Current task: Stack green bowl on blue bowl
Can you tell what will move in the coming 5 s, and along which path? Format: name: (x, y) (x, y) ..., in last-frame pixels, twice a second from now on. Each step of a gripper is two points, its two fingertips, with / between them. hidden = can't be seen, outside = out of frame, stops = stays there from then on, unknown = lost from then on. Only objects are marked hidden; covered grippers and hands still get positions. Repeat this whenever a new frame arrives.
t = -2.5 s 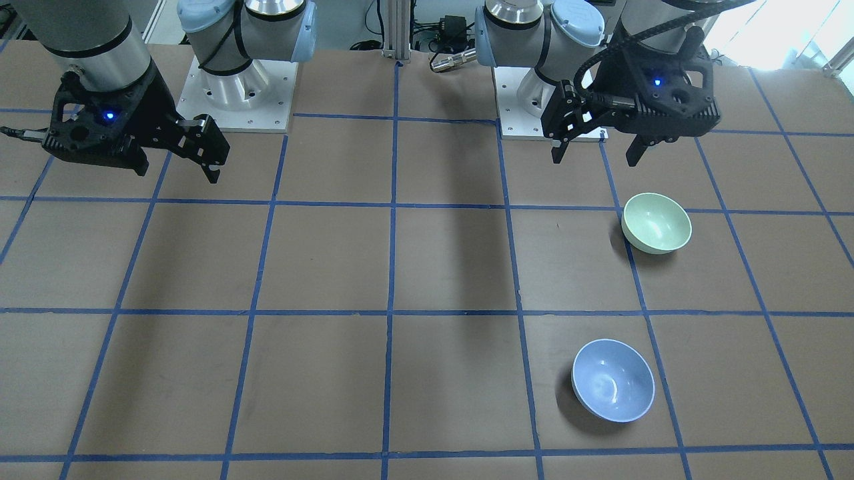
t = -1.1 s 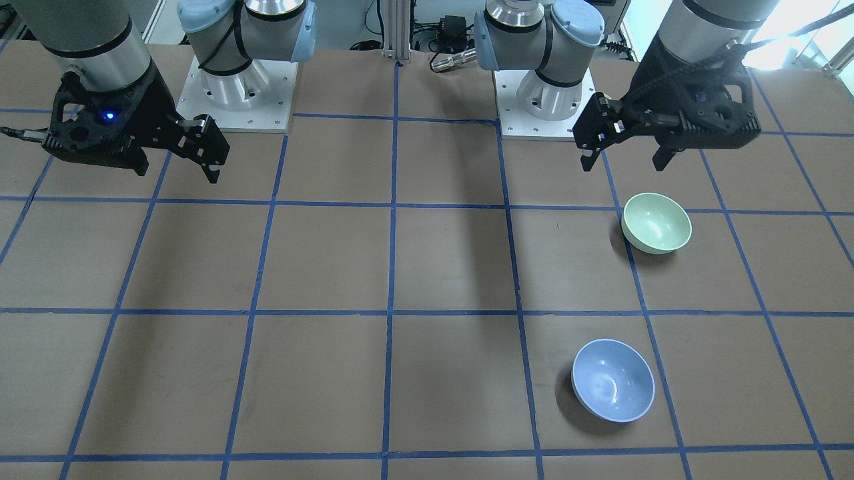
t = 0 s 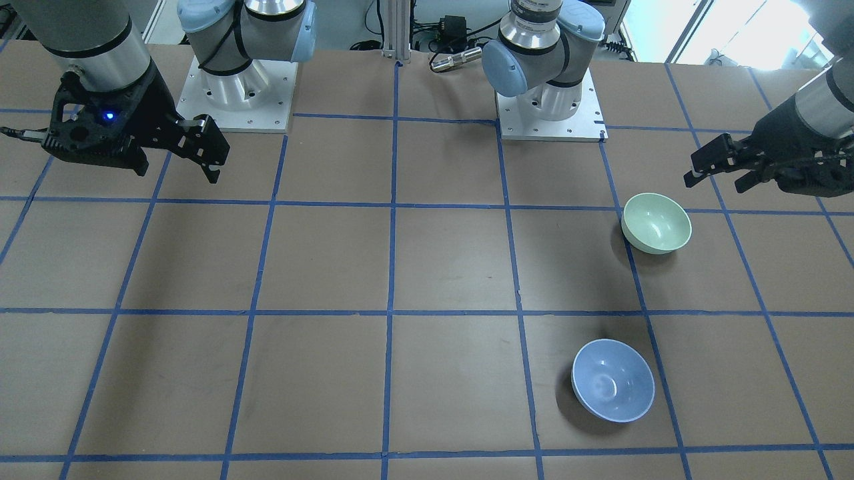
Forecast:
green bowl: (657, 224) (657, 224) (657, 224) (656, 224) (656, 223) (656, 222) (657, 222) (666, 223) (674, 224) (679, 245) (679, 276)
robot's left gripper: (733, 190)/(686, 184) (721, 208)/(684, 203) (699, 219)/(665, 214) (690, 222)/(657, 217) (685, 226)/(655, 222) (678, 229)/(653, 225) (666, 230)/(661, 229) (668, 230)/(664, 229) (681, 232)/(677, 231) (709, 246)/(706, 246) (688, 282)/(685, 282)

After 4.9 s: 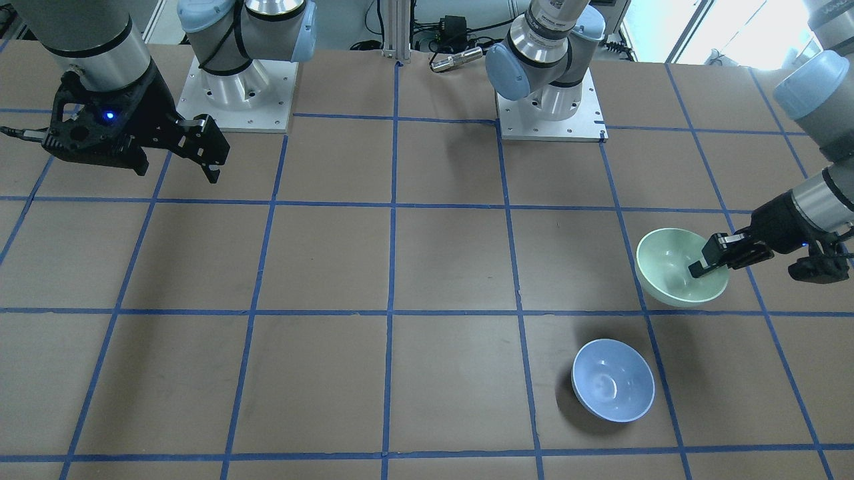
green bowl: (682, 267) (665, 316) (651, 351) (642, 359) (634, 366) (628, 371) (621, 375) stops
robot's left gripper: (694, 274)/(691, 274) (667, 326)/(663, 326) (664, 356)/(660, 356) (653, 363)/(649, 363) (649, 366)/(645, 366) (655, 370)/(642, 371) (684, 363)/(649, 366) (686, 314)/(636, 317) (641, 239)/(580, 241) (617, 177)/(552, 176) (618, 163)/(552, 161)

